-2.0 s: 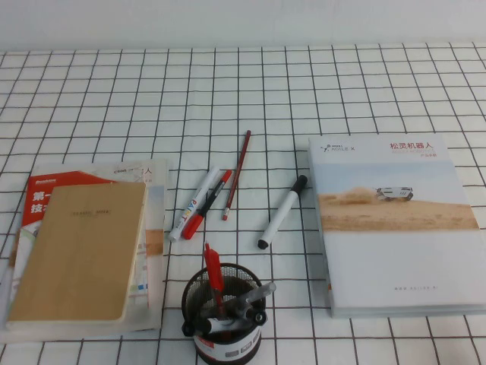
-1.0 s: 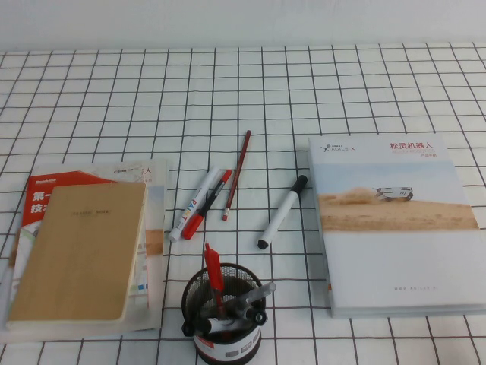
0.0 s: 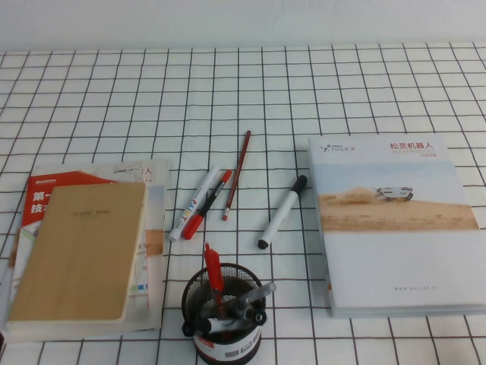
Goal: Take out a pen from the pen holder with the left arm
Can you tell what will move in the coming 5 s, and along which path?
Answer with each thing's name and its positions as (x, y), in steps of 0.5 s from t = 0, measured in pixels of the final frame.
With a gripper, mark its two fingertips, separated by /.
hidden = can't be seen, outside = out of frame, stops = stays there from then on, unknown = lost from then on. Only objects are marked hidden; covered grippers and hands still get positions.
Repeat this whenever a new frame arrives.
black robot gripper: outside outside outside (59, 191)/(65, 204) (172, 221)/(179, 229) (133, 243)/(144, 251) (127, 251)/(142, 261) (121, 259)/(140, 271) (150, 282)/(197, 324) (179, 298)/(219, 342) (181, 294)/(220, 342)

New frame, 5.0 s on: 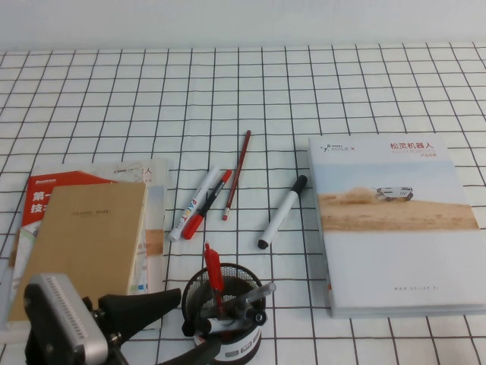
white marker with black cap and printed label: (219, 325) (219, 325) (219, 325) (219, 326) (219, 326) (219, 326) (219, 326) (219, 326) (220, 325) (223, 306) (230, 292)
black mesh pen holder: (224, 314) (224, 314) (224, 314) (224, 315) (225, 315) (225, 316) (225, 316) (225, 316) (225, 316) (228, 315) (234, 315)
black robot gripper: (181, 294)/(220, 342) (172, 300)/(213, 350) (181, 291)/(222, 335) (181, 288)/(220, 330) (180, 286)/(219, 325) (187, 289)/(222, 327) (200, 297)/(229, 334) (207, 300)/(220, 321) (210, 307)/(218, 317) (198, 283)/(211, 293) (204, 264)/(219, 278)

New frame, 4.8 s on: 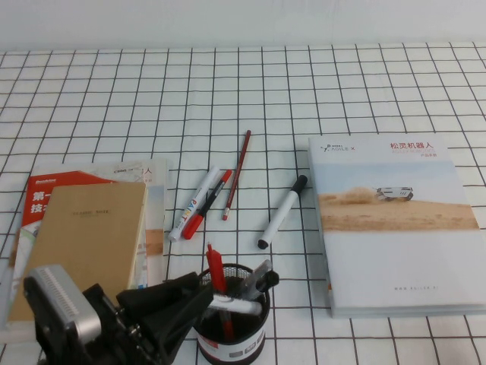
white marker with black cap and printed label: (226, 303) (236, 277) (236, 231) (260, 192) (190, 175) (121, 159) (113, 189) (161, 193) (175, 193) (179, 194) (182, 195)
black mesh pen holder: (230, 315) (240, 314) (245, 309) stops
black robot gripper: (197, 277)/(212, 290) (215, 245)/(230, 259) (222, 187)/(237, 200) (243, 140)/(260, 152) (178, 132)/(194, 139) (114, 123)/(129, 126) (116, 150)/(130, 153) (166, 154)/(180, 159) (183, 154)/(198, 160) (191, 156)/(206, 161) (199, 159)/(214, 163)

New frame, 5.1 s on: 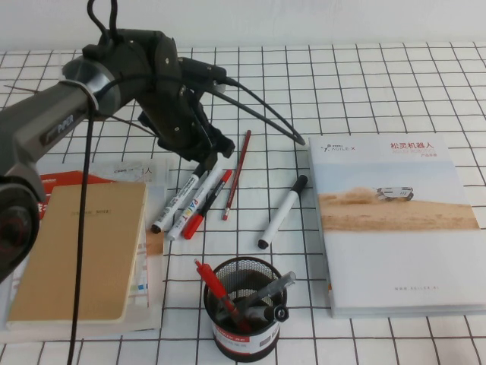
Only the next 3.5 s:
black robot gripper: (200, 159)/(216, 163) (147, 147)/(164, 159) (79, 149)/(93, 158) (38, 188)/(52, 195) (3, 227)/(11, 236) outside outside outside

